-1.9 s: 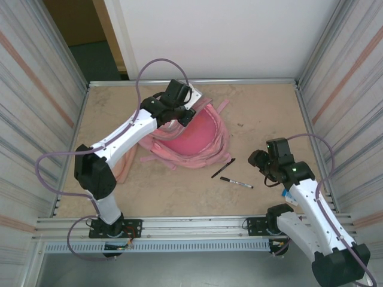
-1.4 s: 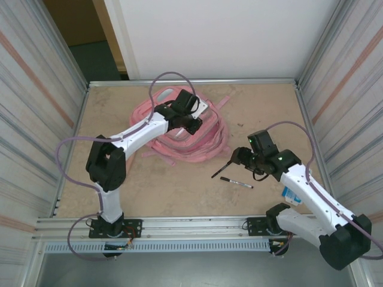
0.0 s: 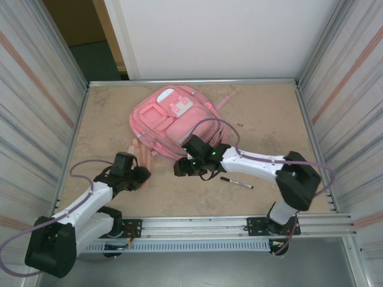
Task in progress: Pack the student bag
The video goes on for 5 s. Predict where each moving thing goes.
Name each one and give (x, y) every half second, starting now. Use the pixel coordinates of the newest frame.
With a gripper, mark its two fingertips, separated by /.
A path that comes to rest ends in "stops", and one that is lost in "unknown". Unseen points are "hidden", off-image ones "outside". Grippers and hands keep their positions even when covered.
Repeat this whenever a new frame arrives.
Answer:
peach fabric pencil case: (139, 163) (143, 170) (145, 176) (147, 176) (174, 166) (183, 161) (191, 156) (206, 150) (235, 142) (265, 143) (261, 150)
robot's left gripper: (146, 178)/(150, 174) (143, 168)/(147, 165) (134, 182)/(135, 181) (136, 181)/(141, 176) (153, 160)/(160, 156) (177, 155)/(181, 155) (187, 145)/(187, 145) (200, 156)/(200, 156) (195, 149)/(200, 154) (200, 133)/(209, 142) (203, 136)/(203, 136)
robot's right gripper: (175, 172)/(186, 172) (156, 176)/(166, 176) (150, 185)/(159, 184) (153, 186)/(154, 186) (184, 177)/(185, 177) (192, 171)/(192, 170) (208, 150)/(218, 145) (210, 153)/(211, 151) (232, 139)/(232, 139) (266, 140)/(267, 140) (259, 146)/(259, 147)

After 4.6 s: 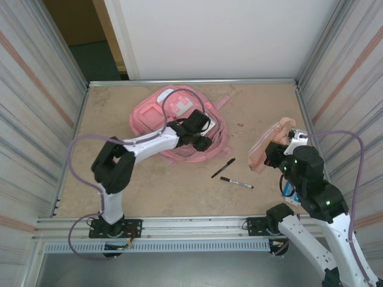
pink backpack: (178, 124) (179, 124) (183, 130) (185, 134) (186, 136) (185, 138) (184, 138) (178, 137) (177, 137) (169, 132) (162, 127)
peach fabric pencil case: (271, 145) (256, 152) (226, 147) hidden hidden hidden hidden hidden hidden hidden hidden
black pen: (223, 168) (223, 168) (224, 168) (226, 170) (227, 172) (229, 175) stops
robot's left gripper: (199, 133)/(208, 142) (202, 135)/(202, 135) (192, 112)/(192, 112) (193, 113)/(193, 114) (194, 114)/(194, 114) (189, 116)/(189, 116) (191, 118)/(191, 118) (186, 120)/(186, 120) (181, 121)/(181, 121) (185, 124)/(185, 124) (175, 125)/(183, 130)
robot's right gripper: (268, 141)/(269, 141) (256, 147)/(256, 147) (231, 139)/(231, 139) (213, 129)/(213, 129) (190, 121)/(192, 125) (190, 124)/(196, 131) (182, 129)/(182, 129) (175, 120)/(177, 122) (195, 117)/(198, 122) (226, 128)/(232, 133) (280, 160)/(287, 173)

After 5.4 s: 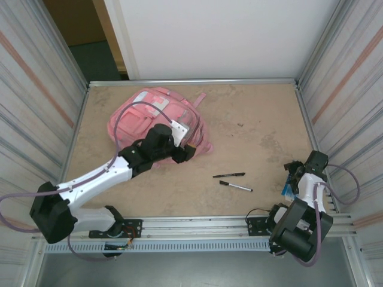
blue and white stationery packet: (297, 182) (275, 161) (238, 141) (223, 147) (223, 147) (223, 147) (221, 147) (218, 146) (215, 144) stops
robot's left gripper: (185, 138)/(195, 146) (185, 147)/(196, 153) (193, 155)/(205, 160) (200, 158)/(209, 161) (220, 160)/(223, 161) (221, 165)/(221, 165) (222, 166)/(222, 166) (223, 166)/(223, 166) (217, 164)/(218, 165) (213, 154)/(213, 154) (214, 155)/(214, 155)
robot's right gripper: (288, 169)/(293, 184) (259, 151)/(269, 162) (219, 136)/(229, 143) (210, 143)/(220, 152) (227, 146)/(234, 154) (226, 147)/(234, 155) (222, 147)/(228, 154) (220, 151)/(223, 155) (217, 152)/(219, 154) (216, 150)/(218, 153) (216, 152)/(216, 152)

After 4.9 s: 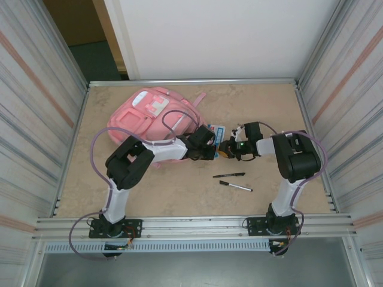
blue and white stationery packet: (214, 142) (214, 144) (210, 144) (191, 150) (186, 151) (183, 149) (179, 151) (184, 150) (203, 146) (244, 144) (254, 132)
robot's left gripper: (215, 154)/(215, 154) (210, 153)/(217, 154) (185, 154)/(194, 153) (181, 147)/(187, 145) (180, 151)/(183, 149) (177, 147)/(177, 147) (173, 148)/(173, 148) (176, 147)/(176, 147) (168, 146)/(176, 148) (175, 142)/(185, 146) (180, 134)/(190, 139)
robot's right gripper: (216, 150)/(216, 151) (219, 147)/(219, 147) (208, 154)/(208, 154) (194, 162)/(194, 162) (188, 163)/(188, 163) (190, 160)/(193, 157) (189, 152)/(196, 150) (181, 152)/(182, 153) (204, 144)/(205, 144) (244, 147)/(244, 147) (249, 131)/(250, 132)

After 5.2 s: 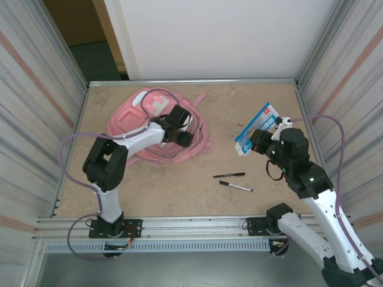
pink backpack: (159, 126) (166, 129) (175, 133) (183, 137) stops
blue and white stationery packet: (257, 129) (240, 129) (221, 129) (202, 129) hidden hidden (192, 132) hidden hidden hidden hidden
robot's left gripper: (180, 134)/(190, 139) (185, 136)/(185, 136) (185, 115)/(185, 115) (192, 112)/(192, 112) (192, 112)/(192, 112) (191, 115)/(191, 115) (186, 122)/(186, 122) (188, 129)/(191, 128) (161, 146)/(170, 142) (154, 156)/(162, 150) (158, 150)/(158, 150)
robot's right gripper: (252, 131)/(253, 131) (244, 136)/(245, 136) (225, 135)/(225, 135) (199, 130)/(200, 131) (187, 134)/(187, 135) (184, 128)/(186, 131) (196, 131)/(201, 136) (211, 131)/(218, 136) (212, 144)/(222, 146) (182, 173)/(191, 167) (174, 191)/(176, 178)

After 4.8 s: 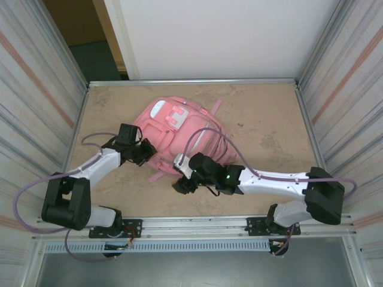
robot's left gripper: (157, 152)/(158, 152) (161, 155)/(161, 155) (165, 153)/(165, 153) (165, 153)/(165, 153) (159, 150)/(159, 150) (152, 134)/(156, 130) (147, 156)/(152, 150) (162, 158)/(167, 151) (165, 151)/(165, 151) (153, 138)/(156, 134) (158, 155)/(165, 148)
robot's right gripper: (172, 184)/(178, 173) (173, 177)/(173, 164) (169, 172)/(169, 160) (161, 164)/(161, 163) (170, 174)/(170, 173) (169, 173)/(169, 172) (161, 169)/(161, 169) (161, 168)/(161, 168) (171, 172)/(171, 172) (174, 165)/(174, 165) (169, 169)/(169, 168)

